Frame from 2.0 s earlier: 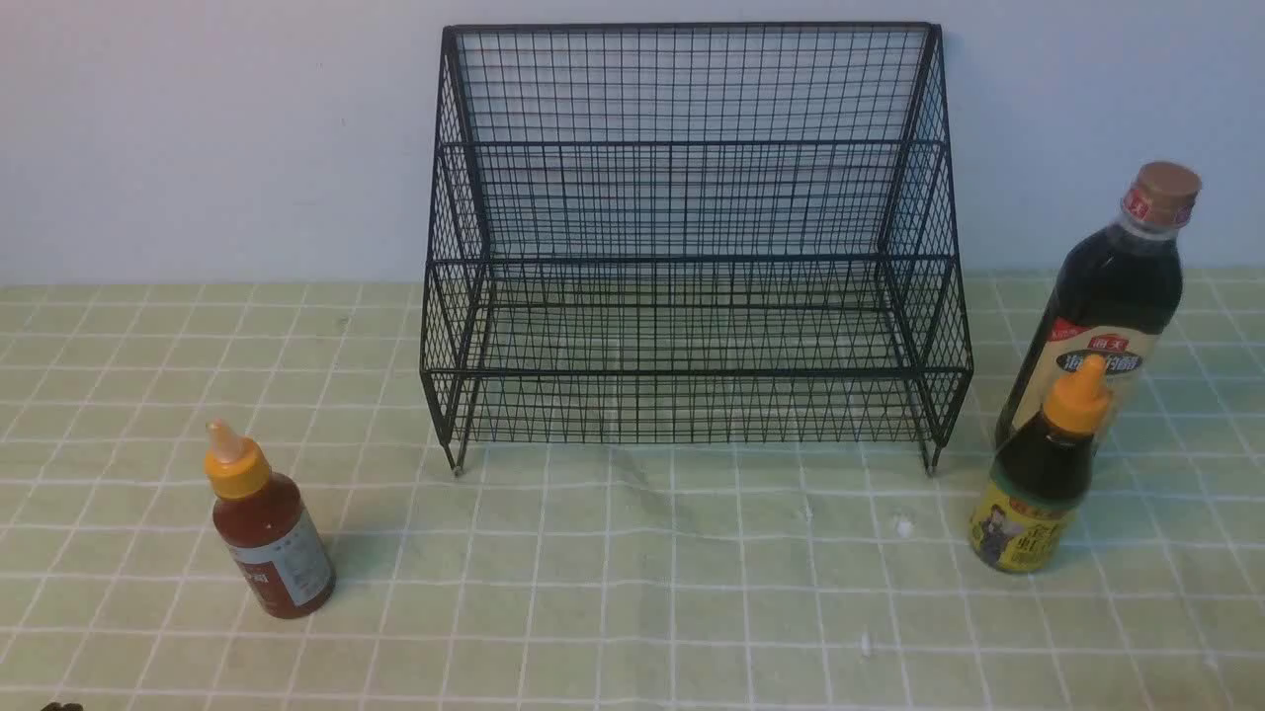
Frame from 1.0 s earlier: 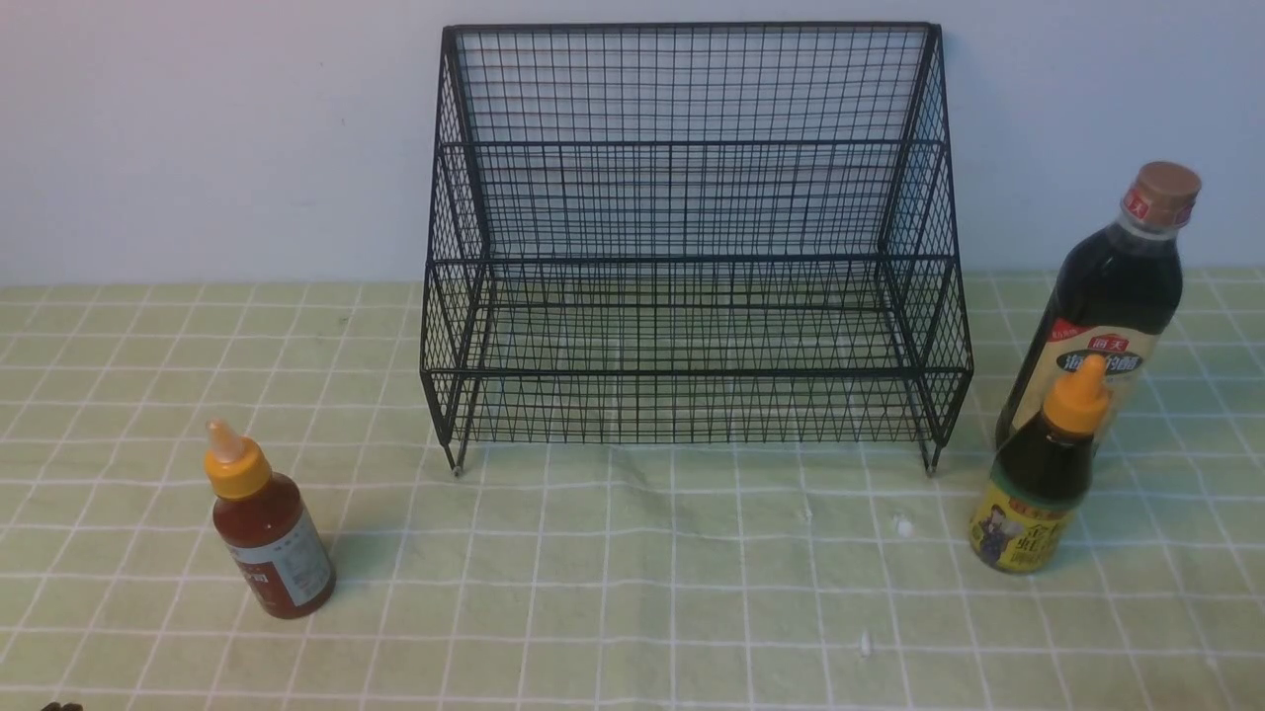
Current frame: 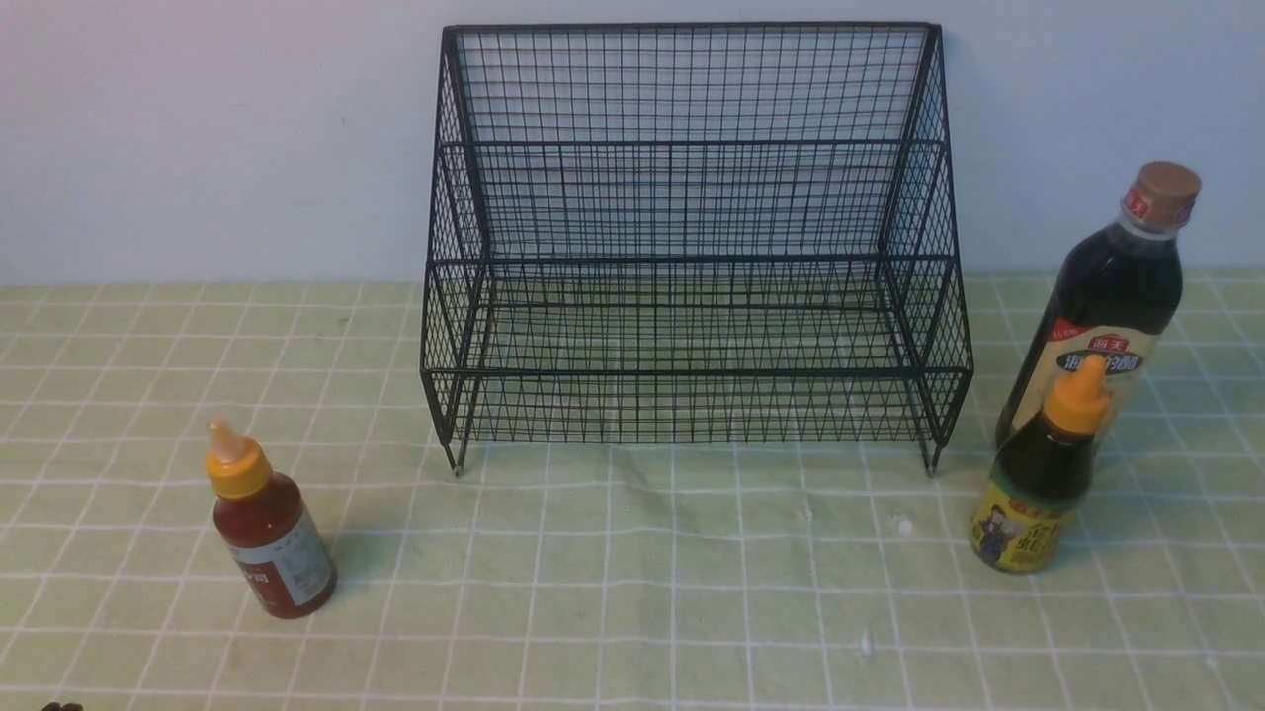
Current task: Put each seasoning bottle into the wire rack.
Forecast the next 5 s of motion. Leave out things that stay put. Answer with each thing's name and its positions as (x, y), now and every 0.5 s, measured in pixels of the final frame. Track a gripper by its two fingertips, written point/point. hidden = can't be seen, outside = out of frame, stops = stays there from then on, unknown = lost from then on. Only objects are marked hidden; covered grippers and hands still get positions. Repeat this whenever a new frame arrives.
small dark sauce bottle with orange cap and yellow label: (1040, 476) (1040, 476) (1040, 476) (1046, 479) (1075, 496) (1119, 201) (909, 237) (889, 272) (868, 308) (857, 331) (856, 328)
robot's right gripper: outside (1246, 351)/(1246, 351) (1117, 363)/(1157, 358) (1031, 409)/(1131, 395) (1065, 418)/(1116, 410) (1155, 68)/(1221, 51) (893, 122)/(941, 105) (834, 159)/(877, 144) (834, 223)/(875, 209) (838, 278)/(887, 260) (975, 130)/(1086, 94)

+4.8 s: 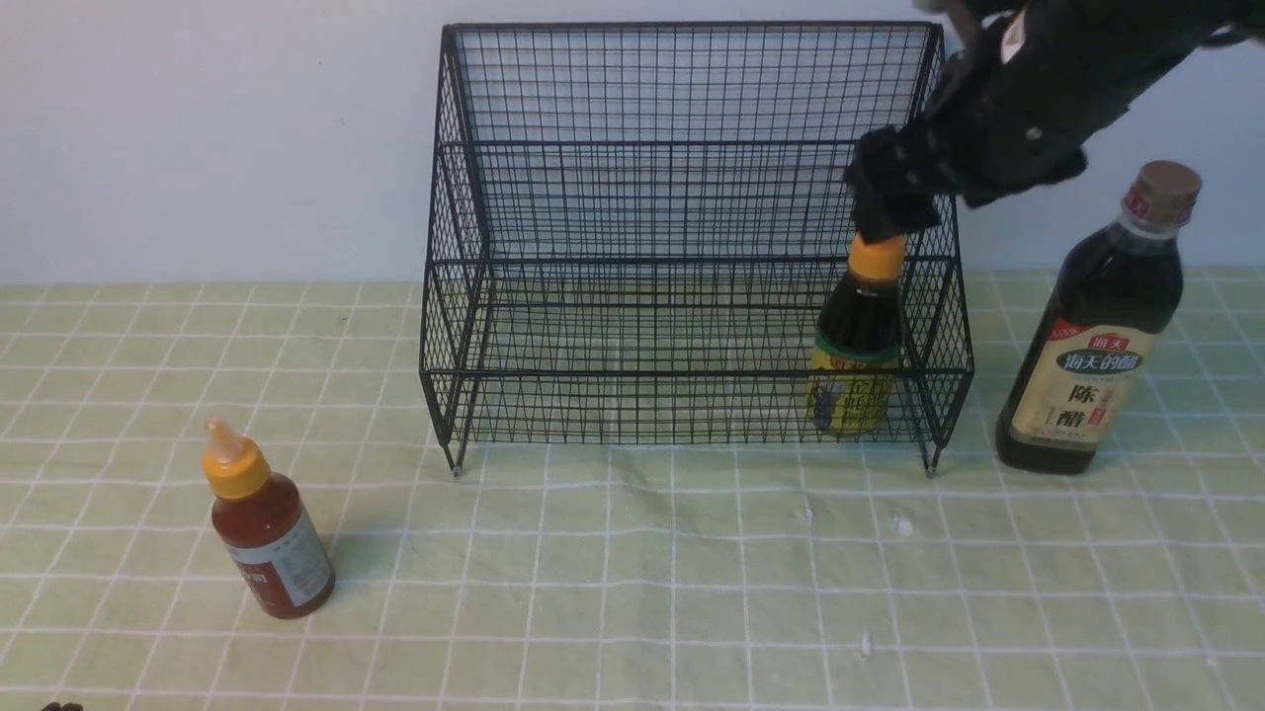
tall dark vinegar bottle with brown cap: (1097, 328) (1097, 328) (1097, 328) (1108, 293) (1146, 105) (1033, 23) (950, 55) (899, 89) (875, 154) (874, 196) (880, 205)
robot's right gripper: (865, 235)/(954, 207) (1209, 92)/outside (1119, 182)/(1230, 178) (1111, 231)/(1170, 228) outside outside outside outside (866, 24)/(913, 14) (873, 80)/(921, 70) (852, 91)/(919, 81)

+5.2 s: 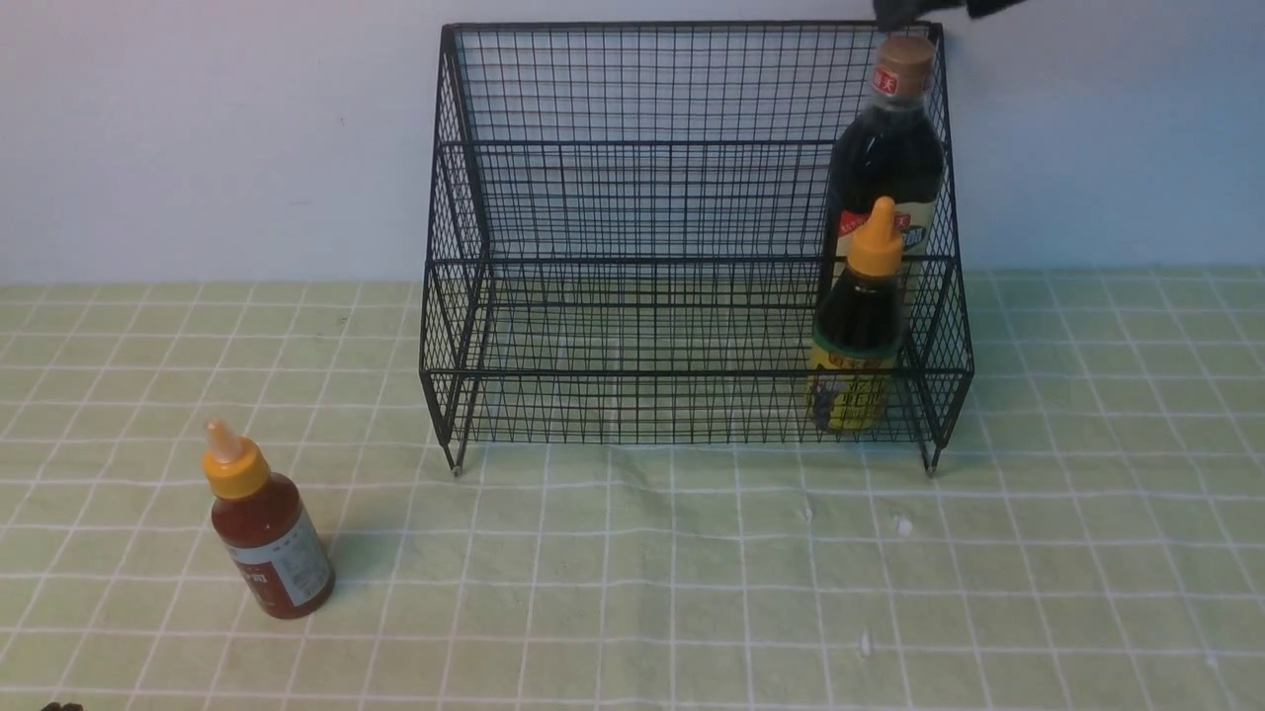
red chili sauce bottle with orange cap: (267, 527) (267, 527) (267, 527) (267, 527) (267, 527) (267, 527) (267, 527) (267, 527) (267, 527) (249, 529) (386, 295)
robot's left gripper: outside outside outside outside outside (39, 574)/(39, 574) (159, 510)/(159, 510) (146, 446)/(229, 459) (193, 460)/(284, 475) (213, 471)/(262, 476) (293, 170)/(347, 180)
robot's right gripper: (886, 18)/(962, 8) outside outside outside outside stops

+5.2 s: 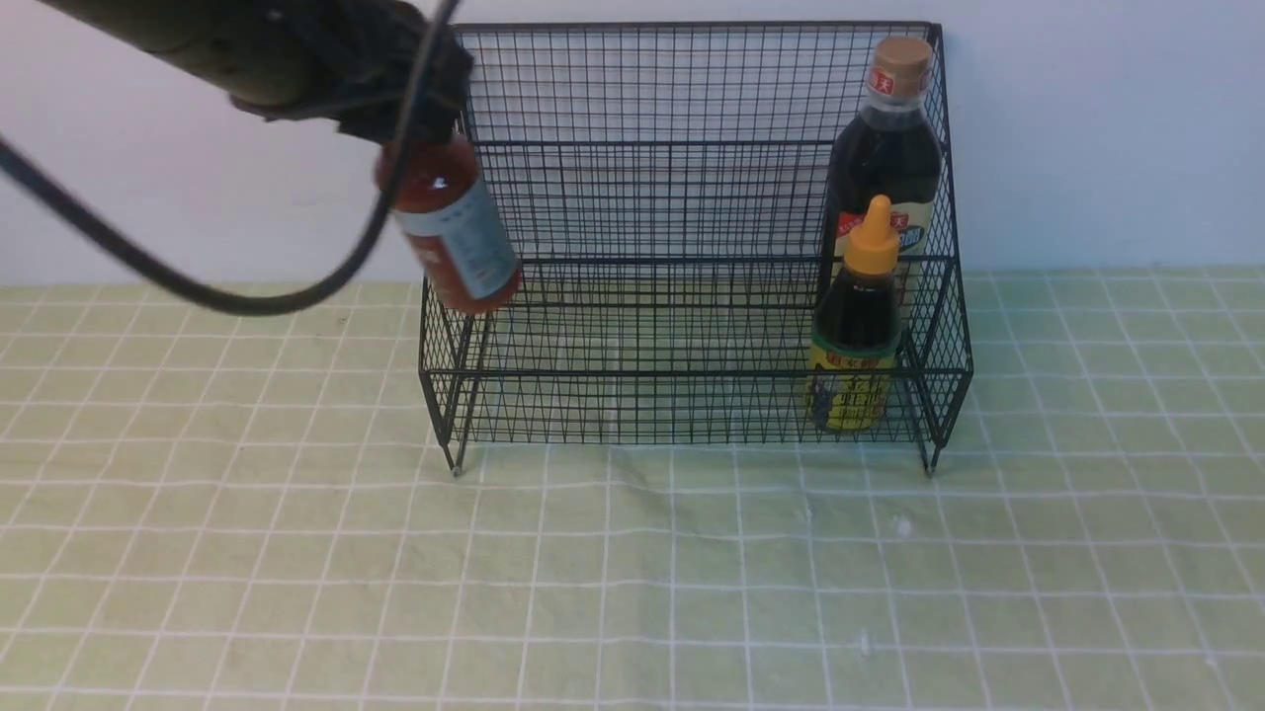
red chili sauce bottle with orange cap: (441, 201) (501, 260) (511, 317) (514, 330) stops
robot's left gripper: (394, 114)/(446, 125) (486, 199)/(529, 209) (501, 249)/(541, 260) (483, 244)/(545, 260) outside outside outside (14, 653)/(14, 653) outside stops

